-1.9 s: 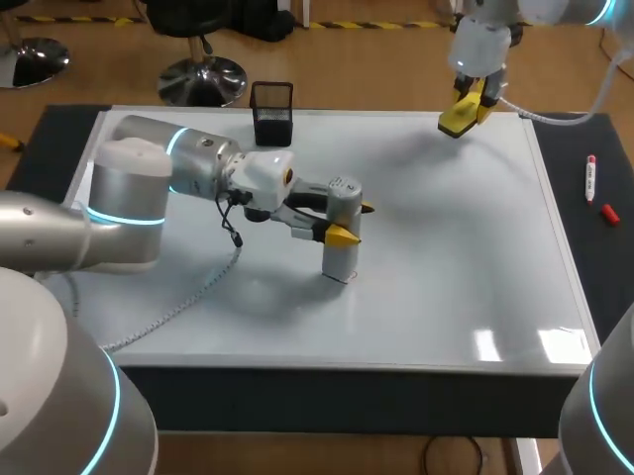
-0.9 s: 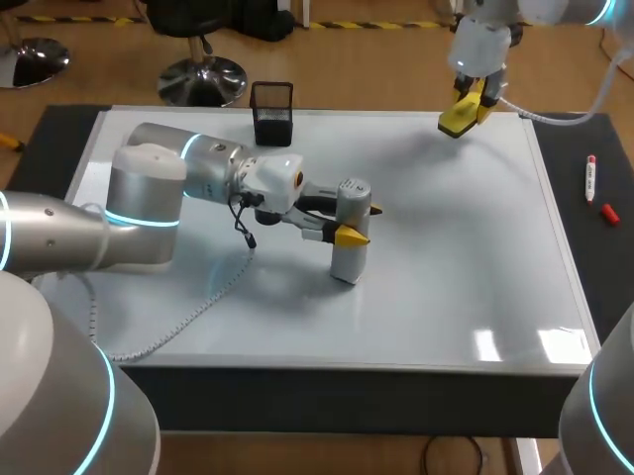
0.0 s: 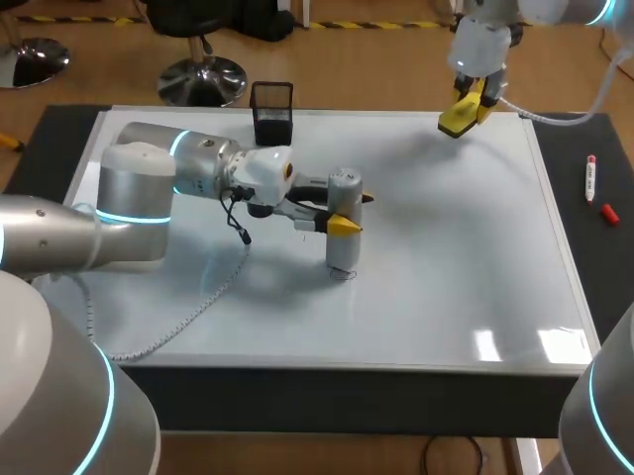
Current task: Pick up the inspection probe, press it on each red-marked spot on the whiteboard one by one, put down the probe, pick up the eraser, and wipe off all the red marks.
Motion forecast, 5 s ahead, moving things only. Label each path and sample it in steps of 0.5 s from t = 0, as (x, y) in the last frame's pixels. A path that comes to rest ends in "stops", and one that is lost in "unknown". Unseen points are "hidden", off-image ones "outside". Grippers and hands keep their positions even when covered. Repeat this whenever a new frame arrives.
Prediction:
silver cylindrical inspection probe: (344, 221) (315, 194) (271, 159) (249, 146) (230, 134) (228, 133) (225, 132) stops
yellow whiteboard eraser: (462, 114) (462, 114) (462, 114) (462, 114) (461, 114) (456, 117) (452, 120) (441, 128) (404, 160) (367, 192) (351, 209)
robot's left gripper: (360, 209) (330, 182) (284, 148) (254, 129) (242, 122) (235, 118) stops
robot's right gripper: (471, 111) (471, 111) (471, 111) (471, 111) (471, 111) (471, 111) (471, 111) (449, 124) (412, 157) (364, 193) (349, 213)

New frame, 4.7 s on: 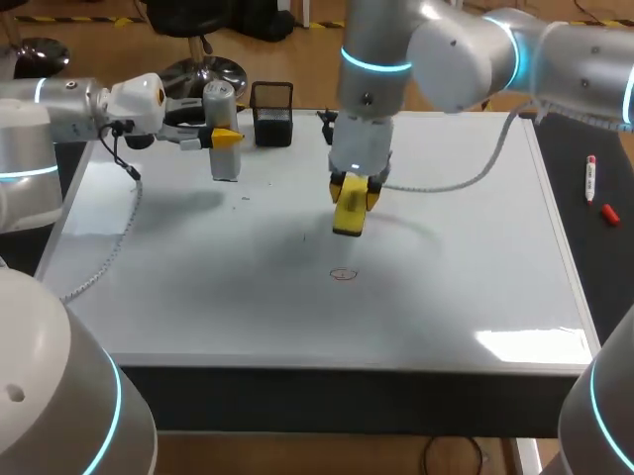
yellow whiteboard eraser: (352, 205) (350, 213) (348, 220) (335, 244) (324, 266) (326, 271) (339, 273) (363, 277) (377, 272) (380, 253) (384, 235)
robot's right gripper: (354, 202) (351, 214) (352, 216) (337, 241) (323, 262) (325, 267) (339, 269) (367, 274) (378, 274) (382, 235) (385, 234)

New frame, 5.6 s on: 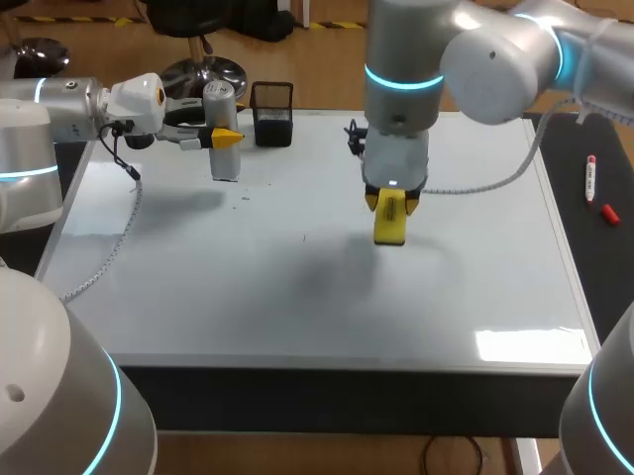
yellow whiteboard eraser: (390, 215) (395, 165) (370, 129) (358, 117) (357, 117) (356, 120) (345, 120) (344, 124) (342, 128) stops
robot's right gripper: (392, 209) (399, 160) (368, 121) (360, 111) (359, 112) (358, 115) (346, 115) (344, 121) stops

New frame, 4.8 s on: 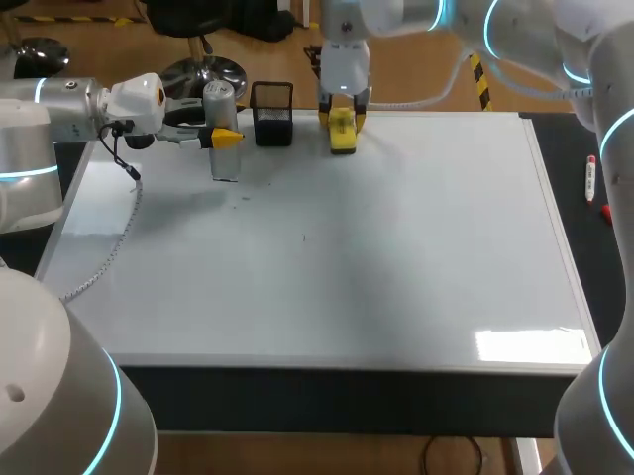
silver cylindrical inspection probe: (223, 131) (223, 131) (223, 131) (223, 131) (223, 131) (223, 131) (223, 131) (223, 131) (225, 117) (229, 93) (233, 70)
robot's left gripper: (235, 119) (235, 119) (235, 119) (235, 119) (235, 119) (235, 119) (235, 119) (235, 119) (235, 119) (242, 96) (245, 58)
robot's right gripper: (343, 124) (347, 115) (367, 101) (392, 85) (423, 73) (439, 62) (445, 59) stops

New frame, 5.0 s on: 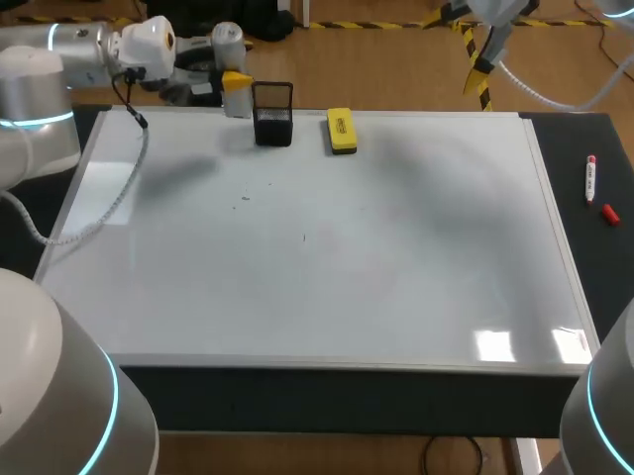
silver cylindrical inspection probe: (233, 70) (244, 48) (256, 40) (265, 43) (268, 49) (269, 62) (269, 76) (269, 85) stops
robot's left gripper: (245, 58) (256, 33) (271, 29) (277, 31) (280, 38) (282, 49) (282, 63) (281, 72) (282, 73) (279, 66) (253, 54)

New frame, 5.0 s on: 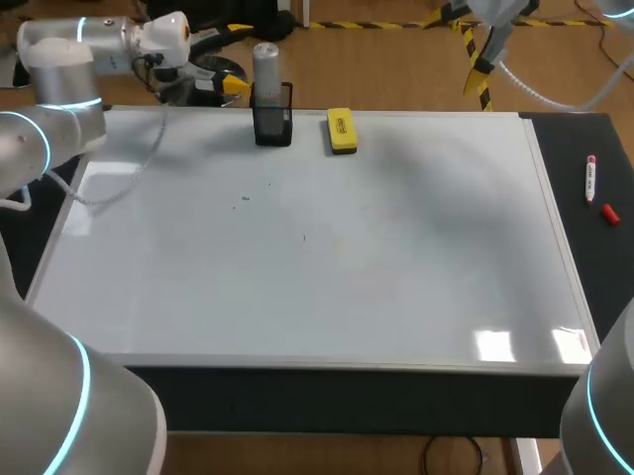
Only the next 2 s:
robot's left gripper: (253, 54) (230, 57) (209, 69) (202, 79) (198, 82)

